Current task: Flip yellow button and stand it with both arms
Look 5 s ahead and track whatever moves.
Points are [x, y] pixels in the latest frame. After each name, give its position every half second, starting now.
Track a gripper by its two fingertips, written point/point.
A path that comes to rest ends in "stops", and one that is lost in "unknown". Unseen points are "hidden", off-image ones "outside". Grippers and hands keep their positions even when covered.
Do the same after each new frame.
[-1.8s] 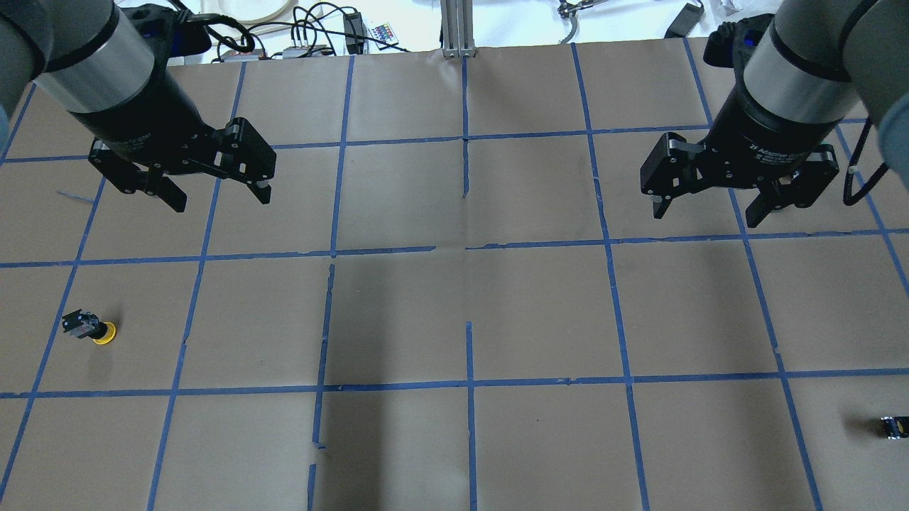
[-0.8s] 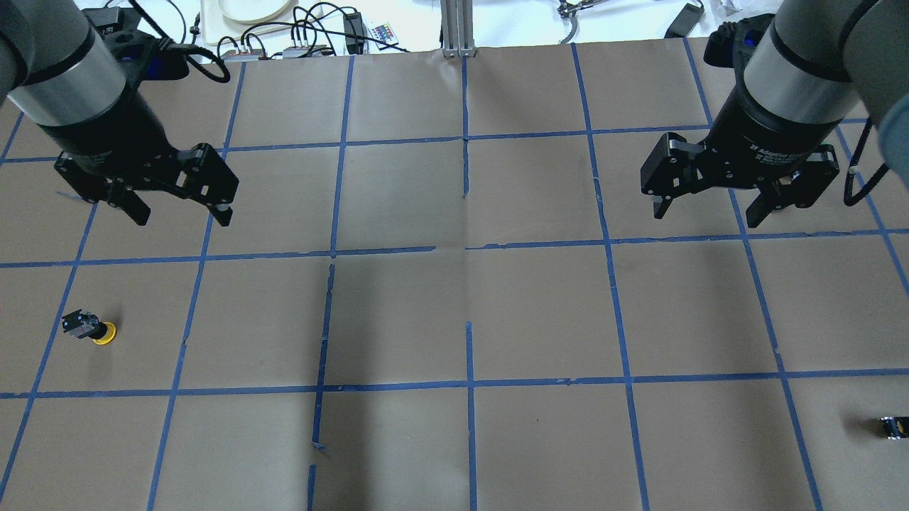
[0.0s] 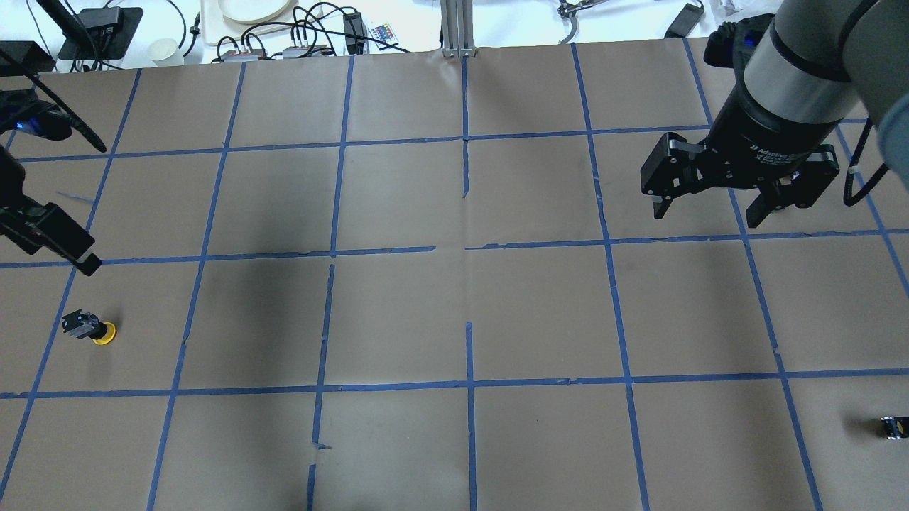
yellow push button: [89, 328] [89, 328] [89, 328] [89, 328] [89, 328] [89, 328] [89, 328] [89, 328] [90, 330] [105, 327] [132, 320]
robot's left gripper: [29, 255]/[78, 276] [25, 238]/[50, 276] [42, 247]/[42, 294] [64, 273]/[54, 322] [76, 287]/[63, 336] [78, 298]/[66, 346] [76, 305]/[68, 348] [80, 311]/[74, 349] [79, 319]/[76, 338] [81, 310]/[80, 327] [123, 307]/[122, 326]

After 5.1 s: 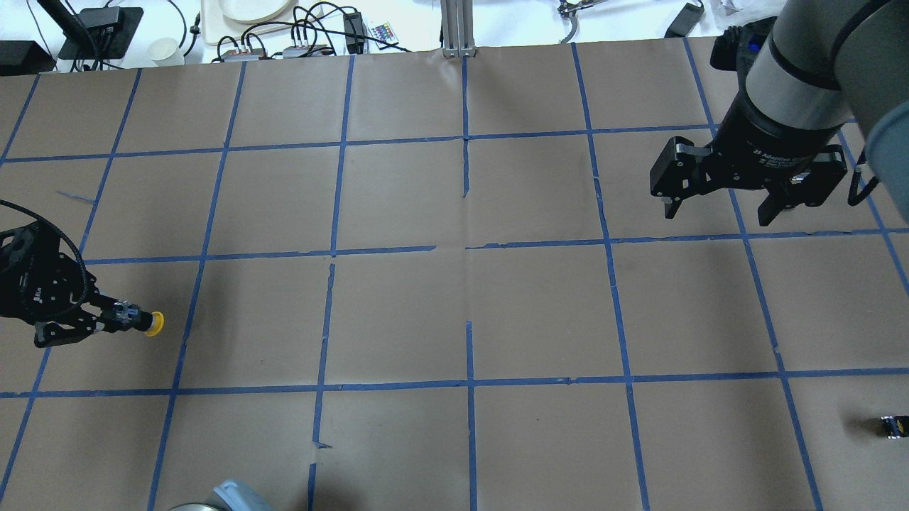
yellow push button: [136, 319] [248, 264] [344, 213] [406, 171] [468, 130] [519, 94] [530, 87] stops
robot's left gripper: [135, 306]/[134, 324] [232, 257]/[231, 275] [353, 199]/[351, 217] [442, 153]/[442, 174] [490, 102]/[491, 128] [496, 90]/[498, 116] [505, 83]/[508, 110] stops
robot's right gripper: [671, 212]/[758, 219] [637, 192]/[712, 225] [634, 174]/[687, 242] [599, 141]/[632, 227] [577, 118]/[596, 209] [579, 74]/[587, 165] [576, 61]/[583, 153] [574, 41]/[577, 134] [559, 46]/[562, 138] [552, 52]/[554, 130] [546, 68]/[547, 110]

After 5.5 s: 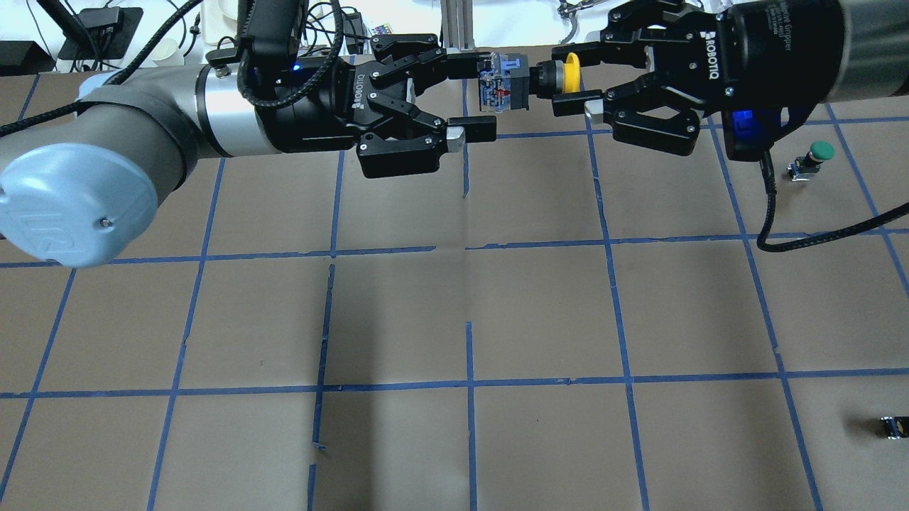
yellow push button: [530, 80] [547, 80] [599, 104] [682, 214] [764, 240] [819, 244] [843, 250] [858, 258] [860, 267] [859, 273] [851, 281]
robot's left gripper: [497, 68]/[502, 124] [482, 58]/[487, 123] [461, 80]/[466, 123] [387, 145]/[405, 174] [290, 172]/[325, 197] [239, 186]/[297, 199] [219, 184]/[288, 194] [183, 185]/[255, 190] [203, 186]/[274, 192] [199, 170]/[272, 177] [201, 167]/[274, 174]
robot's right gripper: [547, 65]/[548, 106] [561, 62]/[562, 102] [627, 96]/[634, 136] [684, 189]/[708, 218] [756, 220]/[785, 227] [816, 225]/[837, 217] [848, 245]/[859, 226] [874, 261]/[874, 238] [870, 268]/[866, 245] [876, 276]/[870, 253] [865, 282]/[858, 260]

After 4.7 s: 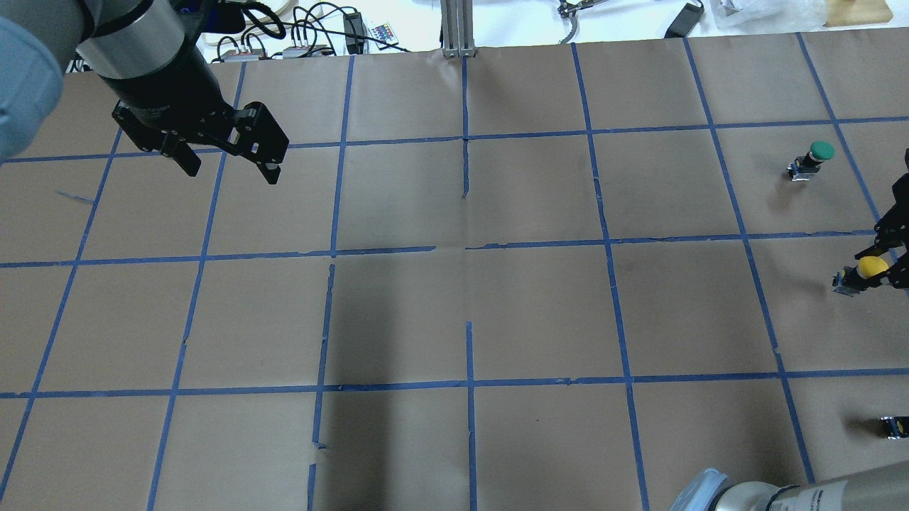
robot's right gripper: [872, 278]/[866, 255] [864, 283]/[857, 261] [864, 286]/[856, 261] [869, 288]/[857, 250] [893, 276]/[896, 228] [859, 251]/[904, 222] [745, 228]/[822, 234] [682, 220]/[768, 228] [673, 244]/[761, 250] [656, 232]/[743, 240] [651, 237]/[736, 245]

